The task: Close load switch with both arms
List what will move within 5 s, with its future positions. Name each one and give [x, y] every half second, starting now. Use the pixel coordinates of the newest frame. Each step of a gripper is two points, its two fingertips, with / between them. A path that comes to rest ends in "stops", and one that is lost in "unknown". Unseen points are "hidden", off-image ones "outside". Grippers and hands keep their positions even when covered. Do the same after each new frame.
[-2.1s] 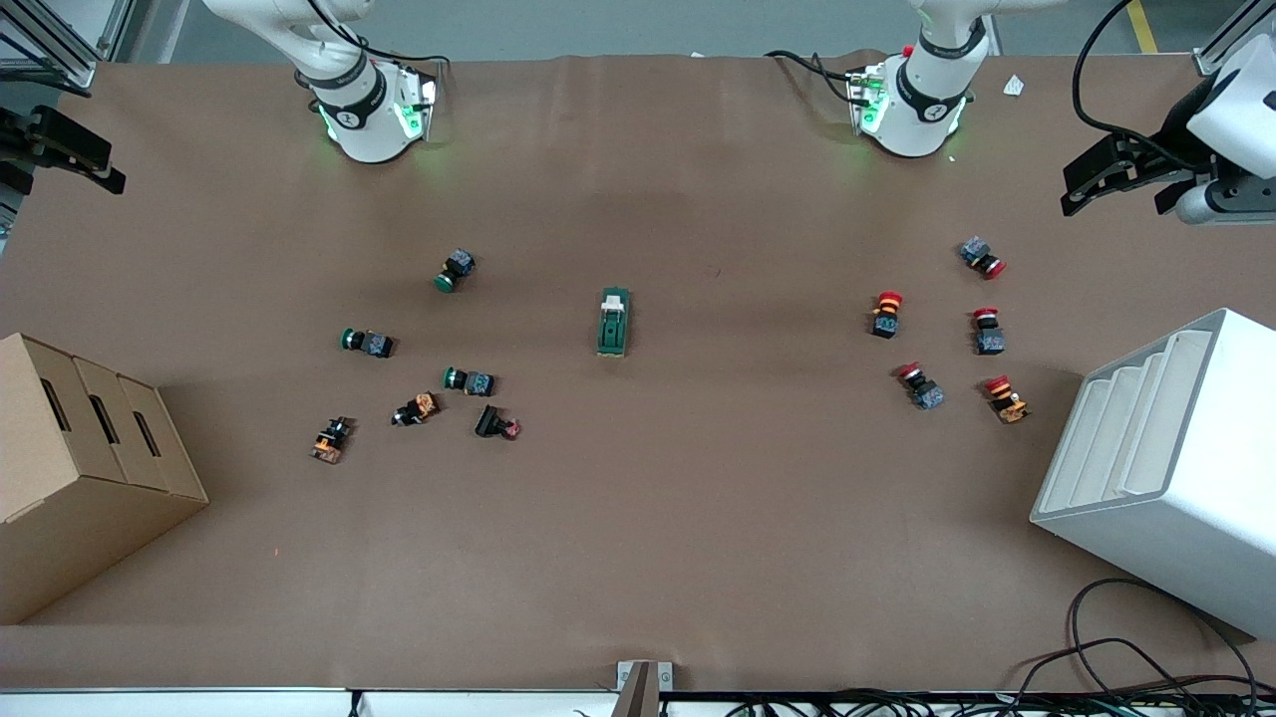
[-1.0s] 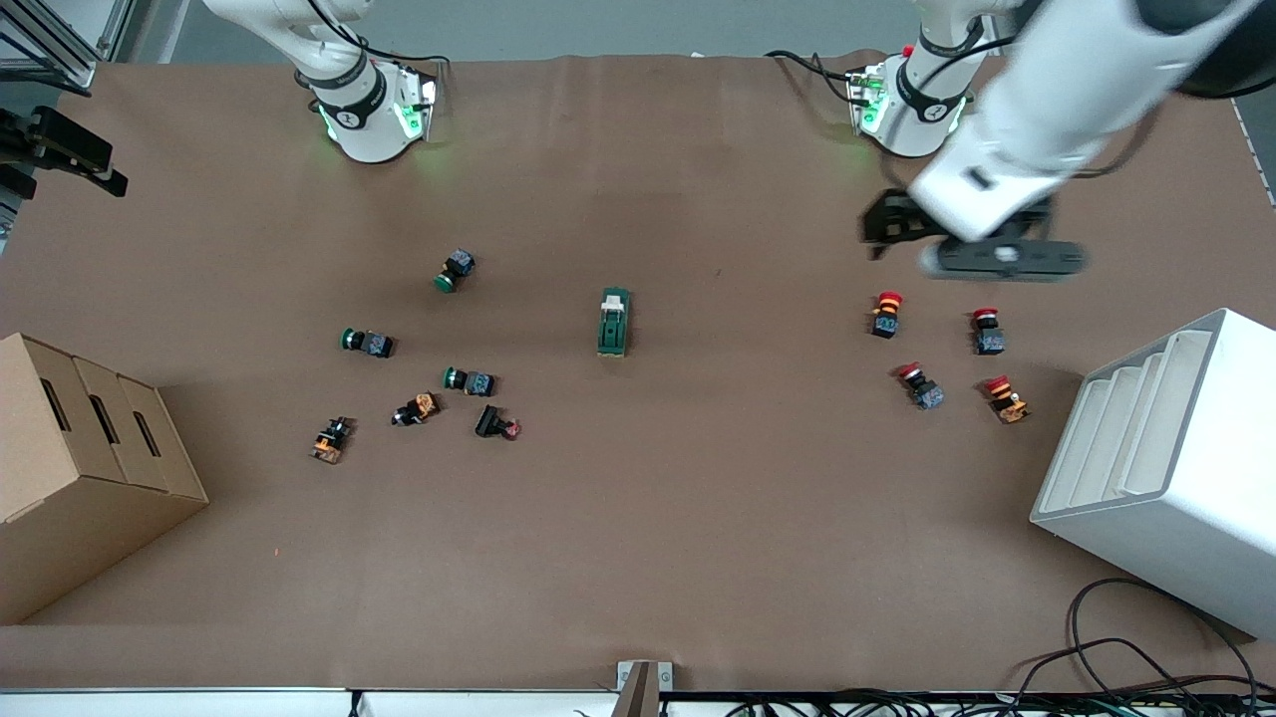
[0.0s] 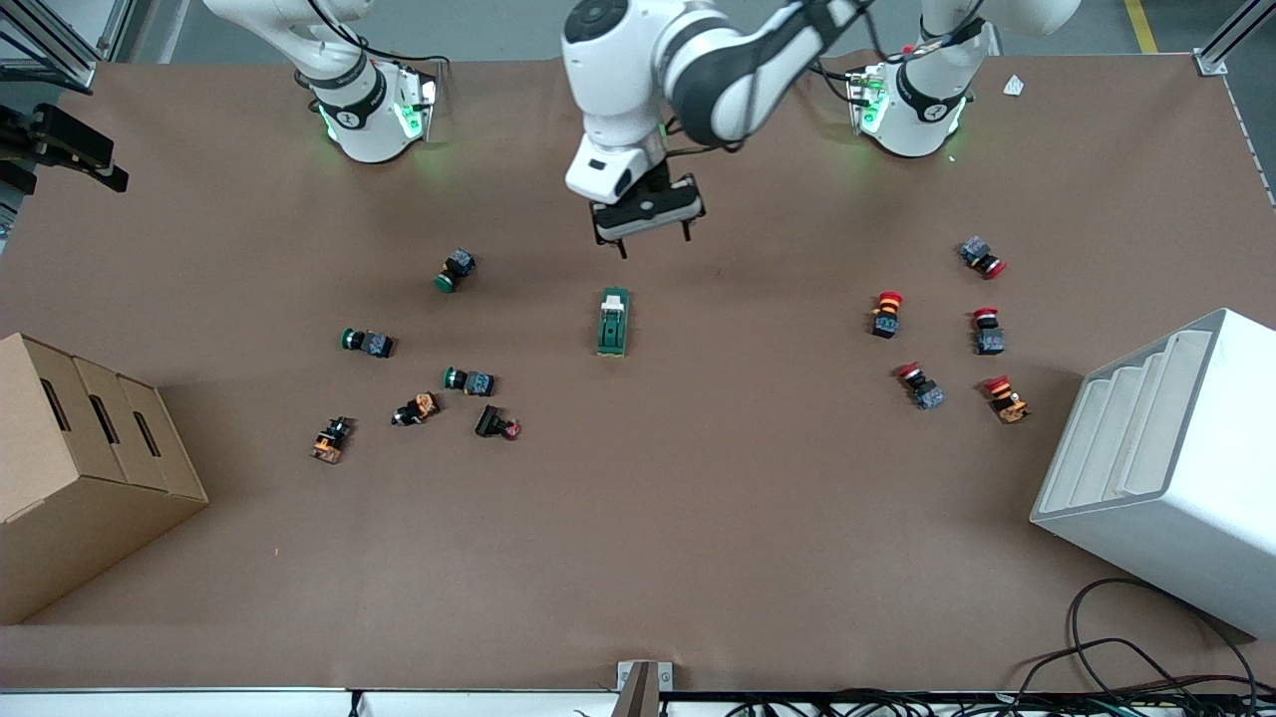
robot's left gripper: [626, 254]/[684, 238] [600, 261]/[649, 246] [589, 270]/[635, 261] [589, 278]/[636, 276] [589, 289]/[635, 292] [595, 297]/[643, 300] stops
robot's right gripper: [37, 187]/[123, 184] [33, 189]/[120, 187] [84, 275]/[162, 273] [156, 284]/[222, 298] [331, 289]/[383, 323] [481, 278]/[523, 315] [579, 281]/[613, 319] [593, 293]/[624, 330] [603, 299]/[635, 332] [605, 297]/[641, 326] [607, 298]/[644, 325]

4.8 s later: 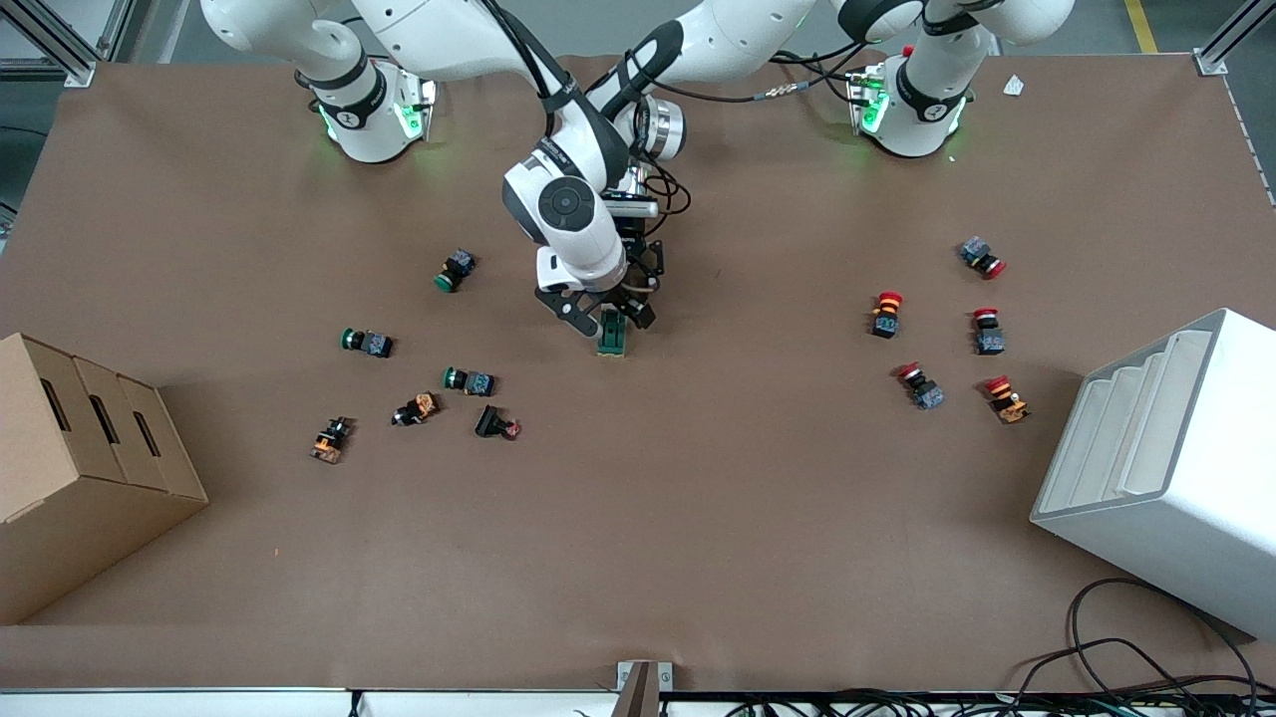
robot's right gripper: [603, 296]/[641, 323] [609, 301]/[646, 327] [604, 306]/[640, 334] [601, 315]/[636, 346] [604, 321]/[636, 355] [623, 326]/[653, 362] [619, 323]/[650, 359] [612, 323]/[645, 357] [603, 339]/[636, 374] [606, 346]/[639, 381] [560, 370]/[599, 403]

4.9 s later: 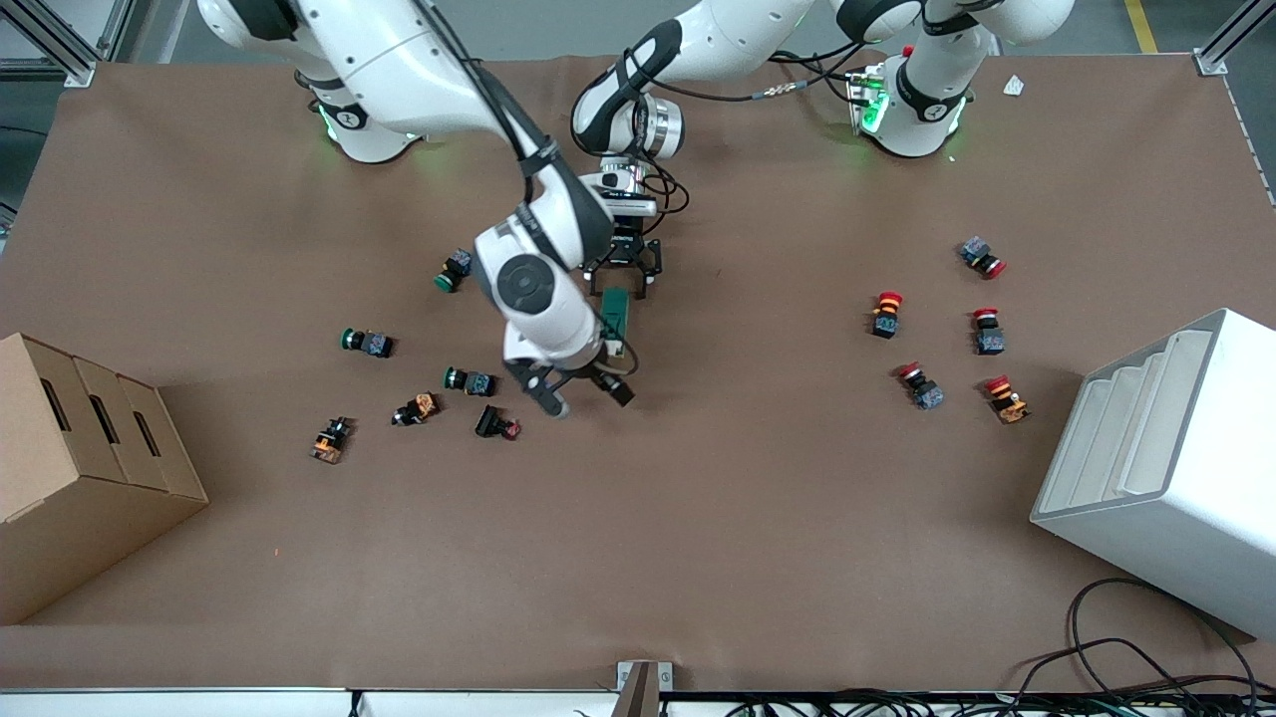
robot's left gripper: [594, 296]/[642, 298] [586, 294]/[634, 295] [568, 287]/[619, 281] [562, 287]/[618, 271] [656, 304]/[720, 276] [806, 334]/[872, 299] [957, 292]/[1035, 267] [1039, 256]/[1122, 245] [1041, 237]/[1125, 232] [1029, 232]/[1114, 231] [1037, 227]/[1122, 226]
robot's right gripper: [585, 363]/[620, 397] [418, 373]/[472, 394] [216, 348]/[283, 352] [104, 318]/[178, 322] [96, 309]/[173, 312] [85, 288]/[164, 289] [72, 255]/[152, 257] [67, 225]/[148, 226] [46, 196]/[130, 198] stops

